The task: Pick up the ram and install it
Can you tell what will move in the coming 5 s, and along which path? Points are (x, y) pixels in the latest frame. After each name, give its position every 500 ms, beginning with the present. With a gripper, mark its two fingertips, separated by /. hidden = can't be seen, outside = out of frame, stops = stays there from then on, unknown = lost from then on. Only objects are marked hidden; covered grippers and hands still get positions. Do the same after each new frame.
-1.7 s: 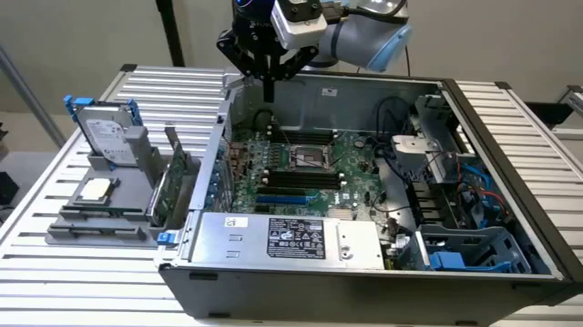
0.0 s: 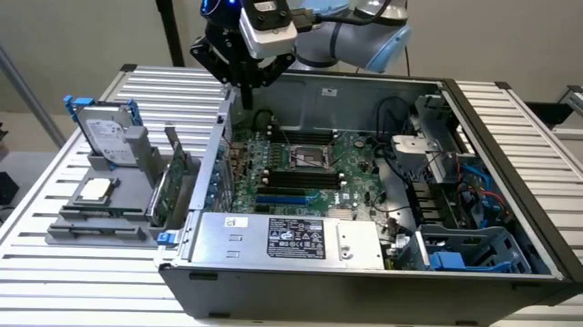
gripper: (250, 104)/(250, 104) (234, 107)/(234, 107) (217, 109)/(217, 109) (200, 111)/(200, 111) (184, 114)/(184, 114) (167, 116)/(167, 116) (150, 119)/(150, 119) (132, 122)/(132, 122) (115, 124)/(115, 124) (98, 127)/(98, 127) (81, 130)/(81, 130)

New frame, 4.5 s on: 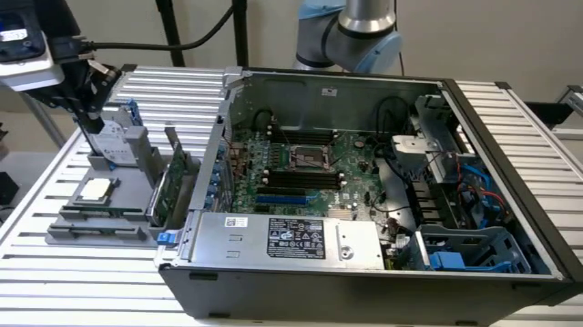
gripper: (98, 127)/(98, 127) (81, 130)/(81, 130) (70, 134)/(70, 134) (65, 138)/(65, 138) (62, 139)/(62, 139) stops

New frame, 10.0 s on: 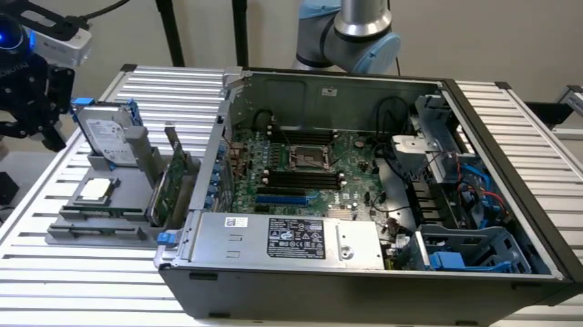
gripper: (58, 145)/(58, 145) (58, 146)/(58, 146) (58, 146)/(58, 146) (58, 147)/(58, 147) (58, 148)/(58, 148) (58, 150)/(58, 150) (70, 127)/(33, 171) (72, 133)/(35, 177) (74, 138)/(38, 183) (77, 144)/(42, 188) (79, 149)/(45, 194)

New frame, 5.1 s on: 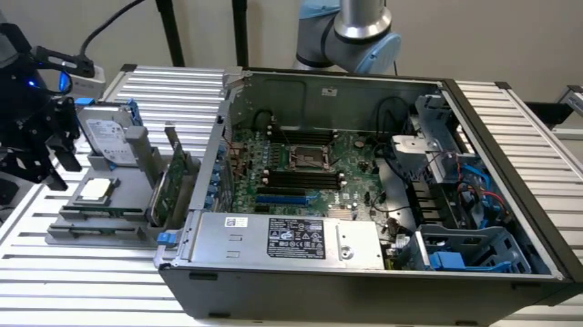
gripper: (80, 150)/(46, 196) (83, 156)/(50, 201) (86, 161)/(54, 206) (90, 166)/(59, 211) (92, 171)/(62, 217) (95, 176)/(65, 222) (97, 181)/(68, 226) (99, 184)/(71, 230) (101, 188)/(74, 233) (104, 191)/(77, 237) (106, 195)/(80, 240)

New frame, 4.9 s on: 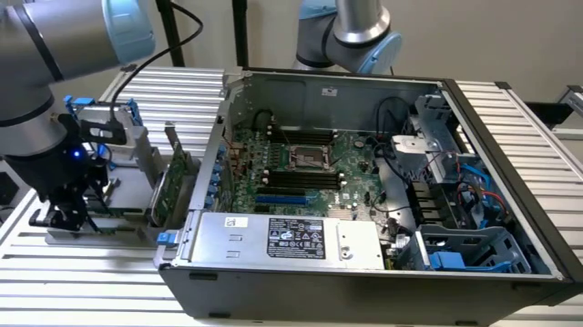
gripper: (105, 194)/(79, 239) (107, 197)/(82, 242) (109, 201)/(84, 246) (109, 203)/(84, 248) (108, 203)/(84, 248) (107, 203)/(83, 248) (106, 203)/(83, 248) (98, 229)/(98, 229) stops

